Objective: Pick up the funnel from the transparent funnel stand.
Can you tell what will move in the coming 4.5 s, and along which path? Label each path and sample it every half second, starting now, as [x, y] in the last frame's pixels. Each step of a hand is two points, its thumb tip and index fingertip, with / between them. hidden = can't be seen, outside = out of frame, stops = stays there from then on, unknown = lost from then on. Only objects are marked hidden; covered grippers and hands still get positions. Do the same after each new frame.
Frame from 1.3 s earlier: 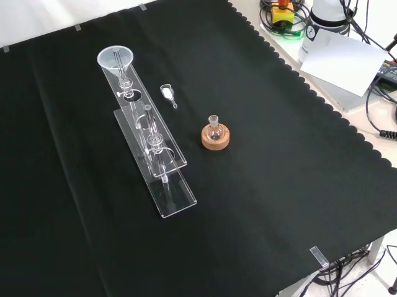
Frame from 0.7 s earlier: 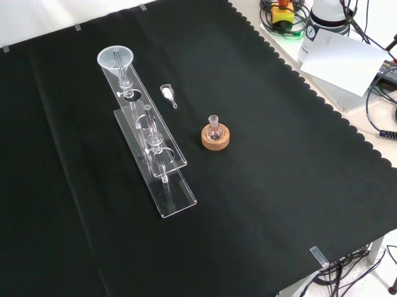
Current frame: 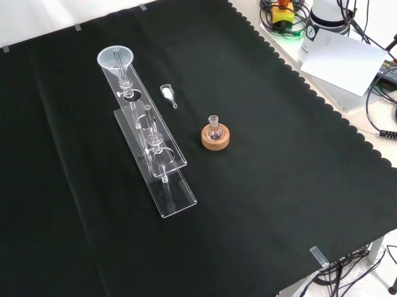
translucent plastic funnel: [117, 62] [117, 62] [117, 62] [117, 62] [117, 62] [117, 62] [117, 62] [117, 62] [121, 57] [124, 53]
robot hand: outside outside outside [82, 8]/[133, 20] [81, 27]/[133, 35] [81, 54]/[134, 56] [84, 59]/[139, 60] [88, 62]/[142, 62] [94, 58]/[144, 59] [99, 55]/[146, 56]

